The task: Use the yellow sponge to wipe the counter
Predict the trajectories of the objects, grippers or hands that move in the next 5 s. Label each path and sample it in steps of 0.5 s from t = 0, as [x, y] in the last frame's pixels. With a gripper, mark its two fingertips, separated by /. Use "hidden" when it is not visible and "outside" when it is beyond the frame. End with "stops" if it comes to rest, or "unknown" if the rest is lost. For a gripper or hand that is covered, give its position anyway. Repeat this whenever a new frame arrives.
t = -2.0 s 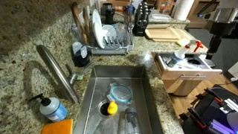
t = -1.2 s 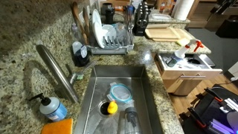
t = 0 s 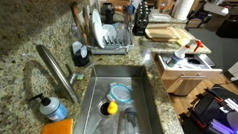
yellow sponge: [183, 42] [183, 42] [183, 42] [183, 42] [182, 42] [182, 42] [183, 43] [187, 44] [192, 45] [187, 45] [173, 47]
gripper: [197, 28]/[187, 25] [193, 34]/[183, 31] [191, 41]/[182, 37] [188, 43]/[180, 39] [187, 45]/[180, 41] [183, 43]/[180, 41] [186, 45]/[184, 44] [197, 48]/[196, 48] [199, 47]/[197, 47] [191, 45]/[189, 45] [174, 47]/[172, 47]

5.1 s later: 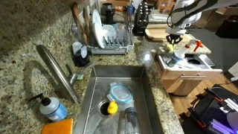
yellow sponge: [171, 47] [172, 44] [177, 45] [185, 45] [194, 45] [195, 45] [187, 44] [175, 45] [169, 46] [173, 45] [180, 45]
gripper: [173, 47]/[171, 47] [173, 45]/[171, 44] [177, 47]/[175, 47] [192, 45]/[190, 45] [199, 47]/[197, 47] [201, 47]/[199, 46] [195, 47]/[193, 46] [177, 47]/[176, 47] [168, 45]/[166, 44] [174, 47]/[172, 47] [182, 46]/[180, 46]

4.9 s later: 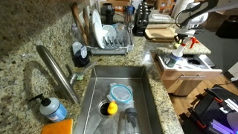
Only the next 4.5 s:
yellow sponge: [178, 45] [190, 45] [196, 45] [201, 46] [196, 46] [184, 46] [171, 46] [164, 45] [164, 43] [167, 42]
gripper: [180, 46]/[178, 46] [192, 47]/[191, 46] [200, 47]/[198, 46] [204, 47]/[202, 47] [200, 47]/[198, 47] [185, 47]/[183, 47] [172, 48]/[170, 48] [164, 46]/[162, 46] [165, 43]/[160, 42] [179, 39]/[170, 37]

